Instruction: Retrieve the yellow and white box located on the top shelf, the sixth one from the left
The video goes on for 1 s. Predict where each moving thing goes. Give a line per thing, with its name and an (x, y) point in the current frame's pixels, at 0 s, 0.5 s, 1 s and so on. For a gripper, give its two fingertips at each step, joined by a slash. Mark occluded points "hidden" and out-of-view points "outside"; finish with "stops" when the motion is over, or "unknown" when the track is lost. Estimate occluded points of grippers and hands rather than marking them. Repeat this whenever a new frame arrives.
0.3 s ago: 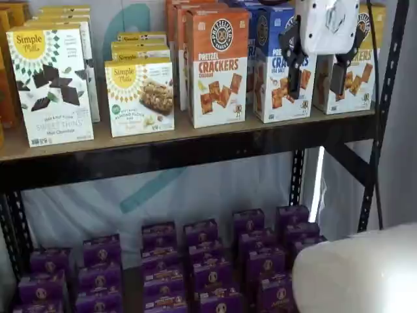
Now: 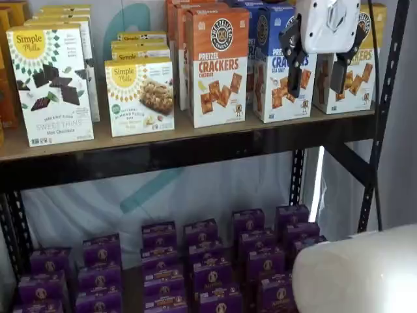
white gripper with black fingers: (295, 96)/(338, 93) (303, 100)/(345, 93) (311, 97)/(350, 88)

